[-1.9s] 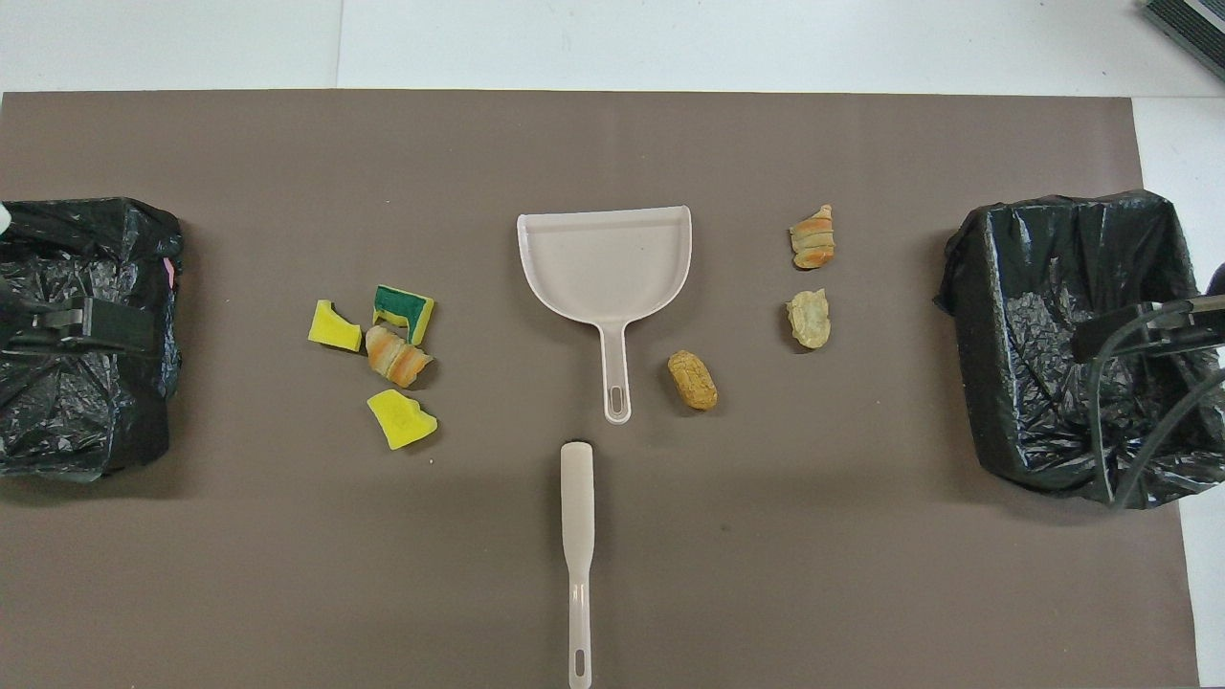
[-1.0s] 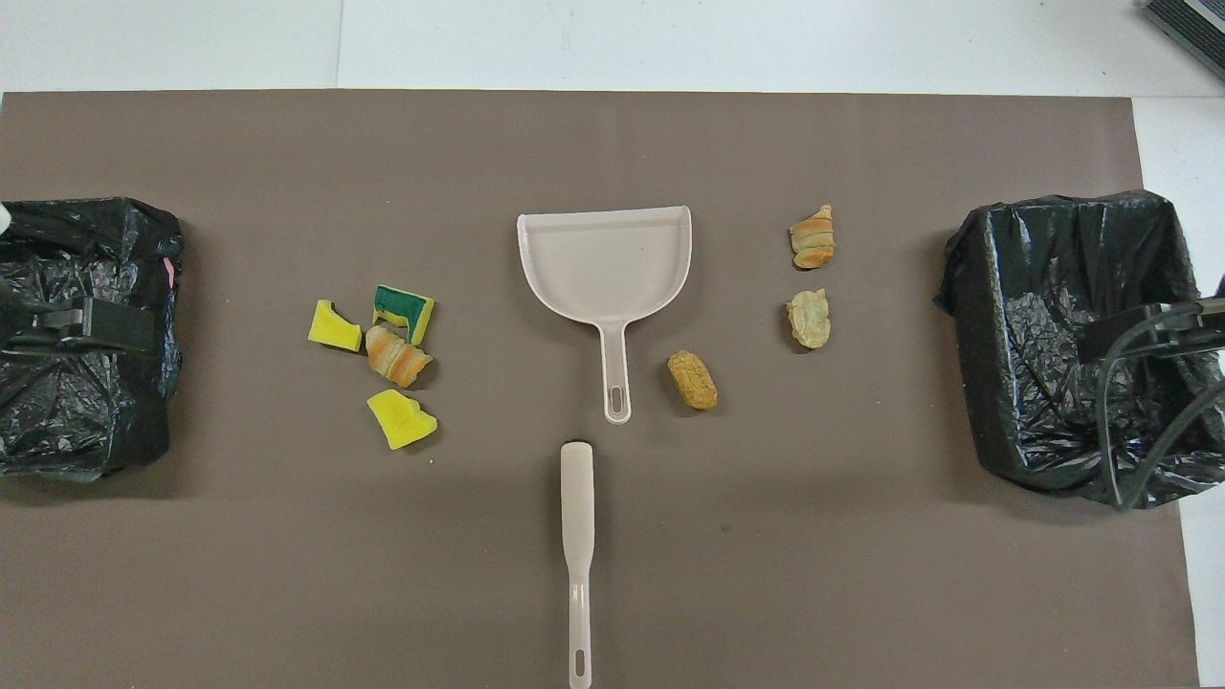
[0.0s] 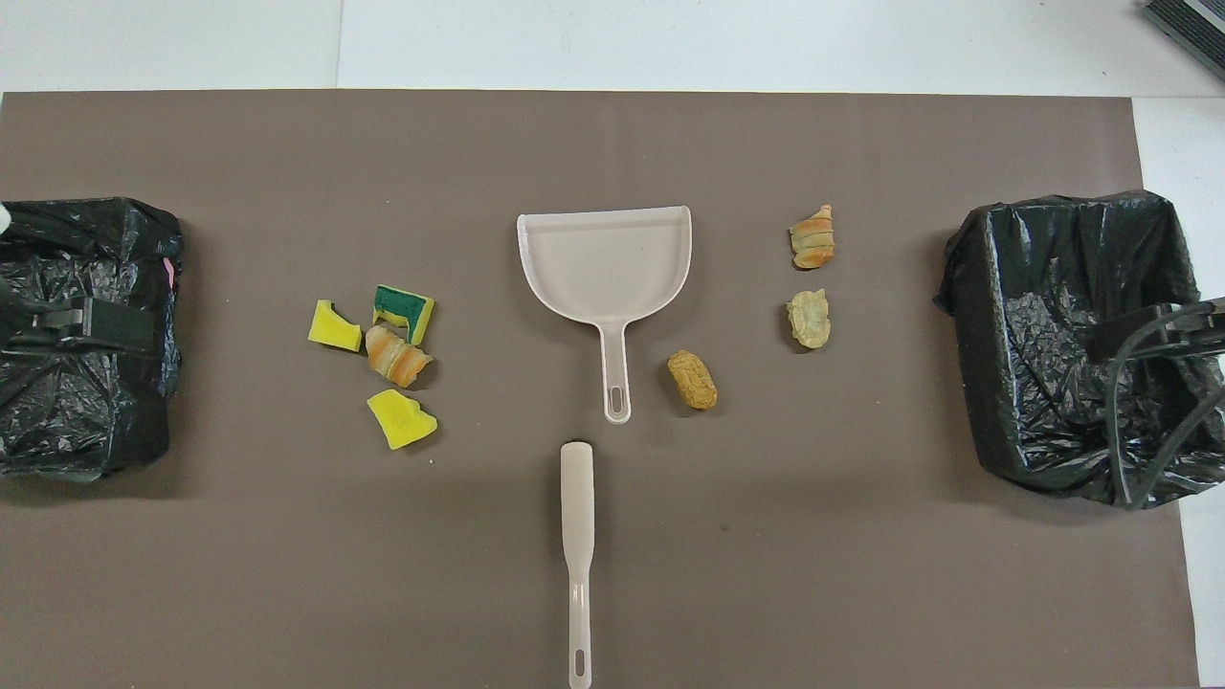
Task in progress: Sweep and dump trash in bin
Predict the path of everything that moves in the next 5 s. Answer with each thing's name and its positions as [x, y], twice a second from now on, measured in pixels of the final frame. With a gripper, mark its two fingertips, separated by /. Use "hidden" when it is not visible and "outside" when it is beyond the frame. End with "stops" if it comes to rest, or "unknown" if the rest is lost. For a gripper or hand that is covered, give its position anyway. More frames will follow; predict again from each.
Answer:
robot's left gripper: [148, 342]/[34, 350] [148, 342]/[34, 350] [148, 342]/[34, 350] [148, 342]/[34, 350] [148, 342]/[34, 350] [148, 342]/[34, 350] [148, 344]/[34, 352] [263, 393]/[159, 389] [477, 478]/[383, 469] [603, 570]/[525, 561] [613, 607]/[540, 594]

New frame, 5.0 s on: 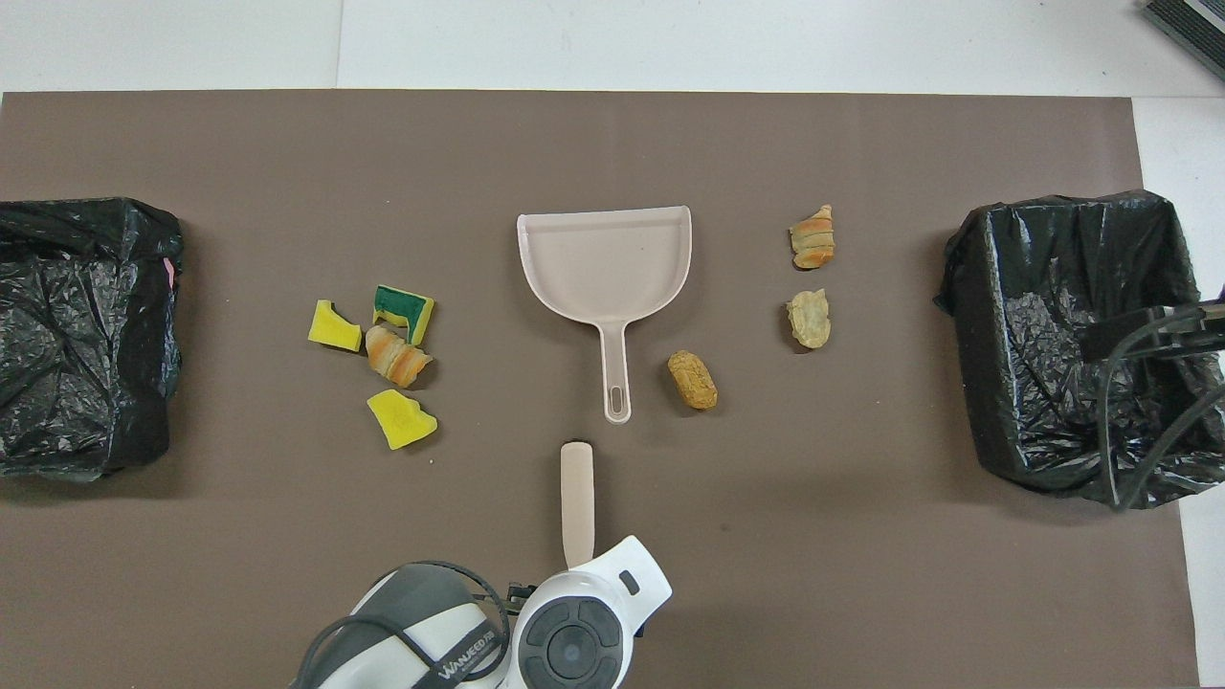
beige hand brush: [576, 555] [576, 555] [576, 555] [584, 555] [526, 559] [391, 509] [298, 441] [216, 369] [186, 331] [214, 353] [266, 368]
robot's left gripper: [613, 607]/[540, 595] [616, 618]/[545, 603] [610, 625]/[548, 611] [583, 613]/[562, 609] [523, 616]/[502, 611] [390, 580]/[366, 575] [244, 497]/[220, 494] [195, 423]/[170, 421] [182, 395]/[158, 395] [220, 412]/[196, 415] [268, 422]/[246, 425]
robot's right gripper: [1196, 340]/[1090, 349] [1196, 342]/[1089, 351] [1194, 343]/[1088, 352] [1193, 343]/[1087, 352] [1196, 343]/[1090, 352] [1027, 327]/[931, 333] [803, 315]/[723, 315] [667, 350]/[594, 352] [649, 360]/[585, 365] [629, 377]/[605, 379] [660, 360]/[637, 367]

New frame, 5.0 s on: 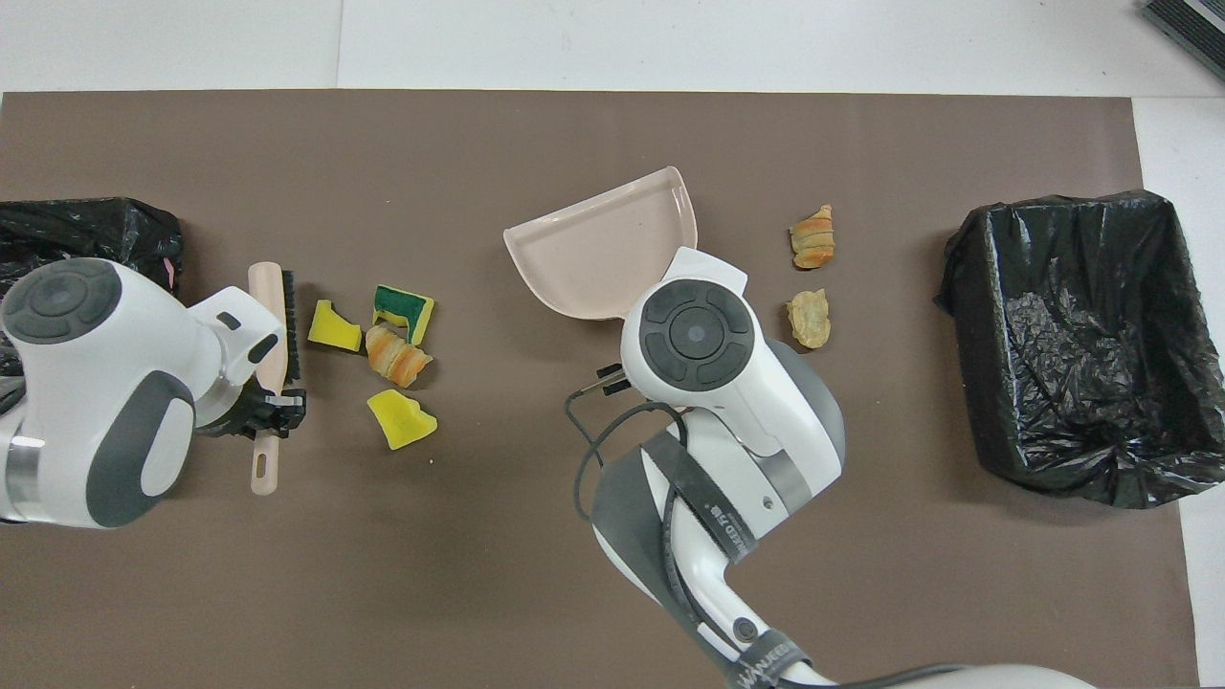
beige dustpan: [612, 258] [639, 321] [646, 361] [634, 385] [665, 395] [745, 379] [701, 358] [644, 351] [624, 353] [616, 356] [613, 359]
beige hand brush: [270, 369] [331, 402] [343, 382] [324, 368] [397, 380] [437, 389] [393, 361] [413, 360] [489, 391] [453, 421] [365, 482]
yellow sponge piece: [335, 327] [367, 331] [409, 338] [415, 339] [450, 344] [484, 354] [490, 356] [490, 356] [580, 395] [609, 407] [611, 411]
yellow sponge piece: [400, 417] [400, 417] [398, 417] [398, 417] [417, 409] hidden [421, 433] [421, 433] hidden hidden [421, 433]
green and yellow sponge piece: [404, 312] [411, 310] [438, 300] [442, 299] [458, 297] [485, 295] [490, 295] [490, 295] [532, 310] [611, 345] [628, 357]
striped croissant piece: [396, 356] [417, 364] [442, 372] [446, 373] [462, 384] [490, 398] [496, 400] [496, 400] [512, 417] [505, 421] [502, 421]
golden-brown nugget: hidden [693, 379] [693, 379] [693, 379] hidden hidden [754, 385] hidden hidden hidden hidden
robot's left gripper: [275, 425]/[252, 427] [342, 455]/[319, 458] [372, 445]/[350, 449] [327, 412]/[306, 418] [412, 432]/[391, 434] [455, 448]/[434, 448] [404, 415]/[383, 417] [416, 413]/[396, 414] [494, 446]/[474, 445] [497, 469]/[476, 471] [380, 517]/[359, 529]
robot's right gripper: [668, 358]/[644, 367] [750, 370]/[736, 392] [765, 352]/[763, 377] [739, 355]/[742, 380] [763, 354]/[767, 378] [881, 321]/[889, 346] [819, 323]/[823, 349] [756, 325]/[757, 349] [734, 336]/[734, 360] stops

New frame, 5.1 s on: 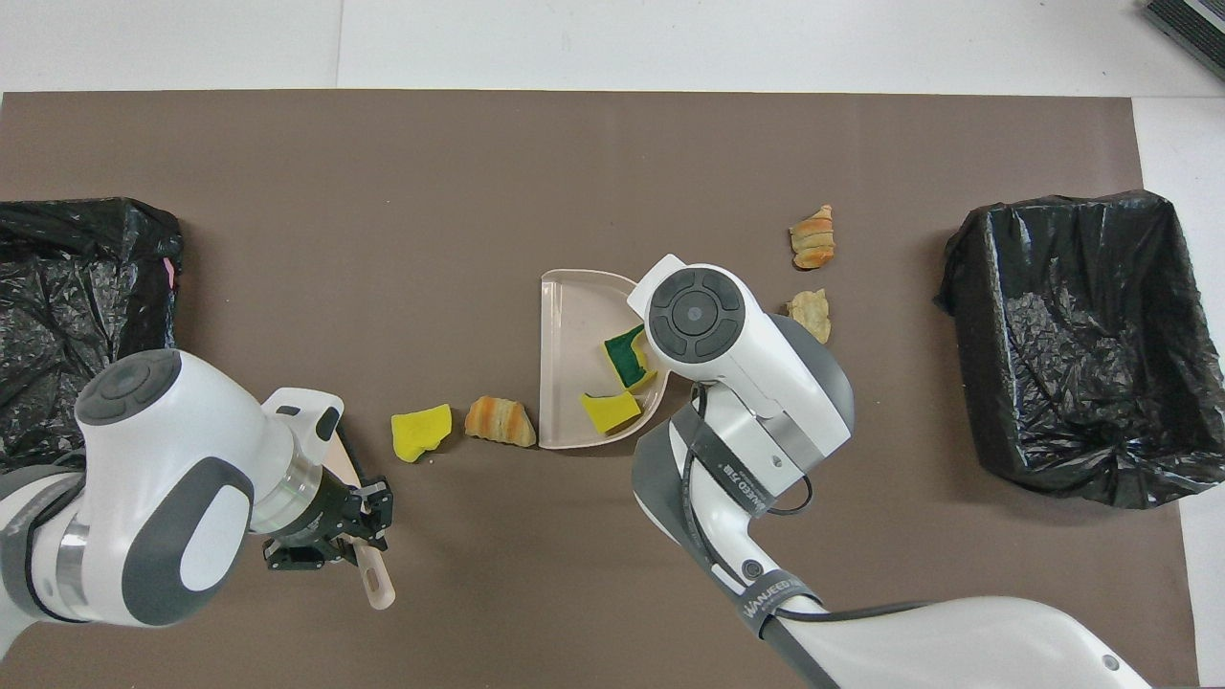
beige dustpan: [612, 360] [611, 379] [603, 379] [592, 375] [624, 348] [735, 303] [922, 277] [1107, 292] [1207, 332] [1221, 359] [1219, 361]
beige hand brush: [344, 498] [436, 507] [510, 451] [500, 440] [436, 445] [452, 440] [557, 486] [571, 498] stops
yellow sponge piece: [611, 411] [616, 430] [613, 429] [612, 406] [646, 384] [756, 346] [939, 323] [1125, 341] [1201, 382] [1206, 403] [1199, 405]
yellow sponge piece: [421, 433] [448, 414] [548, 338] [549, 329] [583, 300] [693, 249] [877, 223] [1056, 237] [1139, 279] [1153, 307] [1161, 314]
green and yellow sponge piece: [628, 358] [630, 371] [620, 369] [601, 354] [636, 327] [744, 284] [926, 259] [1110, 274] [1200, 315] [1215, 337] [1219, 342]
striped croissant piece: [502, 421] [502, 419] [560, 408] [566, 398] [593, 373] [698, 330] [881, 306] [1060, 321] [1140, 356] [1058, 371] [1037, 369]
robot's left gripper: [378, 541]/[357, 553] [465, 556]/[445, 566] [531, 507]/[510, 511] [524, 491]/[503, 495] [429, 491]/[407, 496] [464, 494]/[442, 497] [577, 543]/[554, 545] [587, 553]/[566, 555] [592, 551]/[562, 554] [587, 511]/[514, 525] [480, 437]/[402, 463]
robot's right gripper: [725, 339]/[726, 363] [723, 342]/[728, 365] [717, 340]/[721, 363] [704, 344]/[707, 367] [739, 324]/[739, 348] [868, 289]/[868, 316] [1072, 266]/[1072, 293] outside outside outside outside

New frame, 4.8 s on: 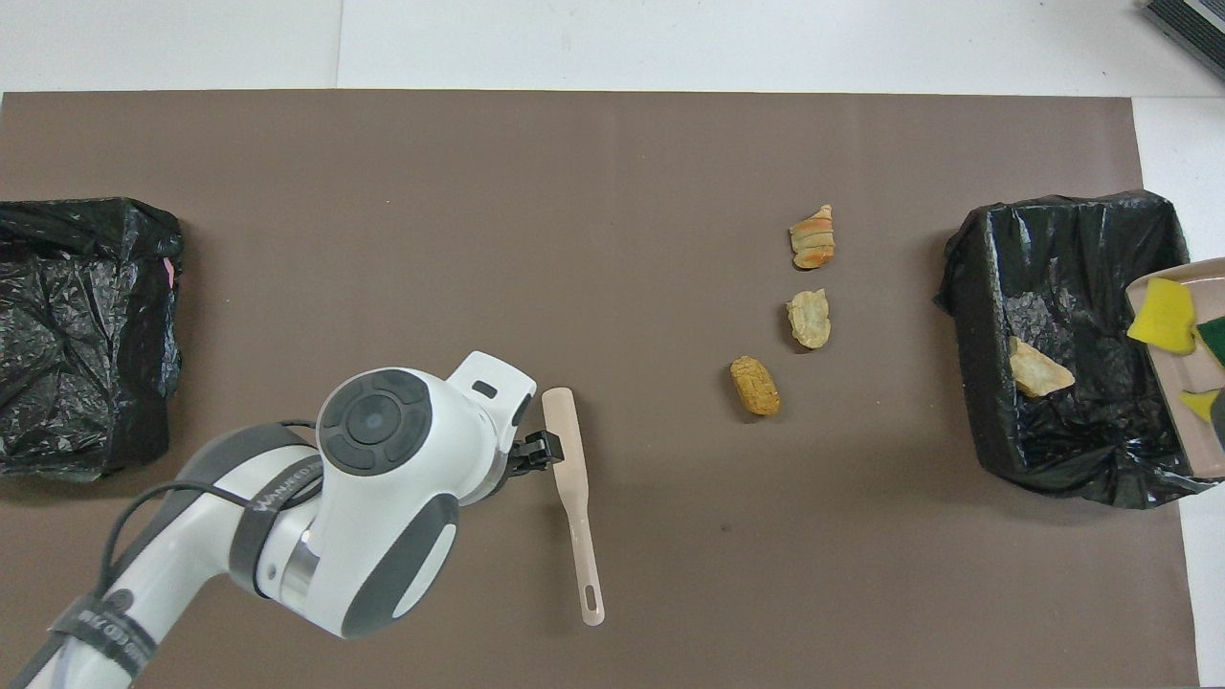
beige dustpan: [1221, 366] [1217, 356] [1202, 335] [1183, 326] [1190, 322] [1161, 334] [1041, 319] [961, 229] [820, 229] [674, 231] [585, 231]
yellow sponge piece: [1206, 408] [1193, 402] [1121, 372] [1129, 354] [1129, 358] hidden [1137, 352] hidden hidden [1137, 352] [1137, 352]
yellow sponge piece: [1164, 316] [1158, 312] [1128, 297] [1111, 319] [1093, 372] hidden [1097, 371] hidden hidden [1097, 371] [1097, 371]
green and yellow sponge piece: [1221, 341] [1217, 343] [1210, 339] hidden [1112, 316] hidden [1116, 312] stops
robot's left gripper: [545, 465]/[471, 487] [415, 449]/[333, 472] [306, 437]/[222, 463] [207, 405]/[119, 424] [166, 330]/[67, 346] [147, 338]/[44, 355] [142, 343]/[37, 360] [133, 342]/[25, 358] [102, 342]/outside stops
robot's right gripper: outside outside outside outside outside outside outside [1100, 318]/[1079, 341] [880, 349]/[854, 359] [708, 352]/[682, 356] [587, 344]/[564, 345]

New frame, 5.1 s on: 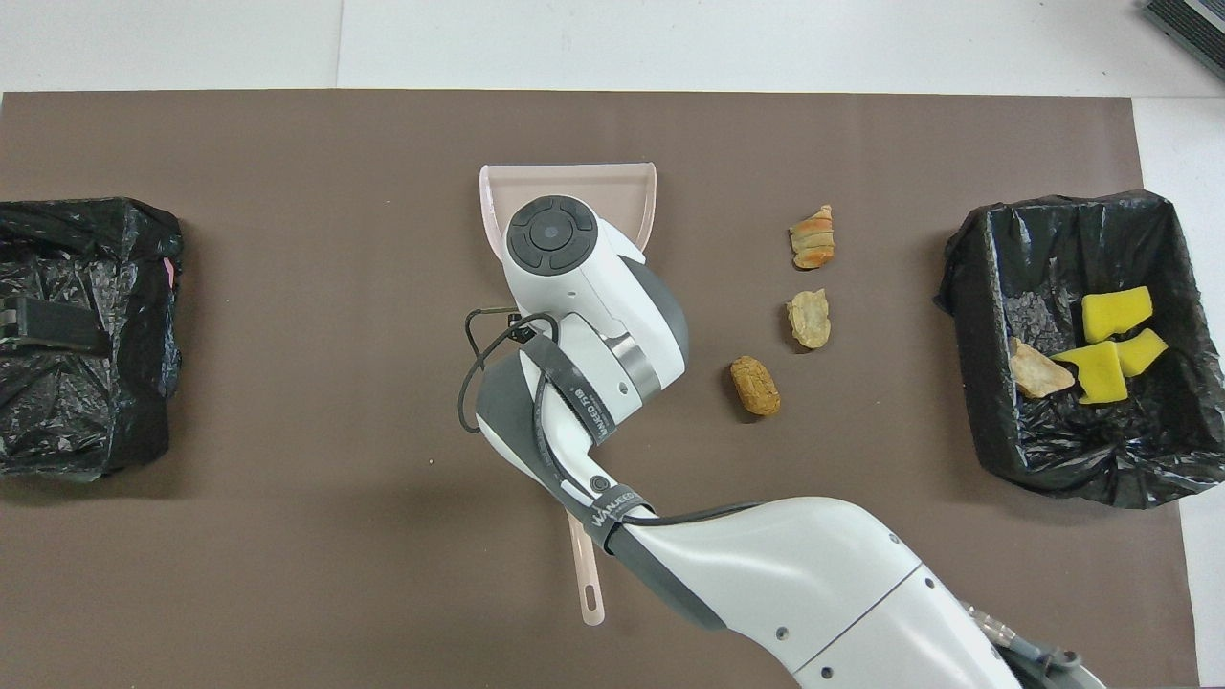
beige dustpan: [569, 232] [569, 233] [569, 234] [569, 234] [569, 234] [569, 234] [569, 234] [569, 233] [578, 232] [555, 223] [463, 236]
robot's left gripper: [96, 343]/outside [96, 345]/outside [104, 345]/outside [231, 319]/[125, 325] [480, 279]/[396, 286] [585, 323]/[512, 322] [627, 353]/[558, 349] [610, 334]/[546, 333] [586, 322]/[562, 323] [528, 319]/[505, 312] [387, 321]/[367, 306]
robot's right gripper: [583, 343]/[559, 343] [629, 312]/[557, 312] [773, 233]/[694, 245] [926, 197]/[843, 222] [1133, 188]/[1034, 207] [1197, 266]/[1090, 280] [1187, 295]/[1083, 304] [1211, 302]/[1107, 307] [1201, 304]/[1098, 310] [1196, 306]/[1093, 313] [1088, 314]/[991, 334]

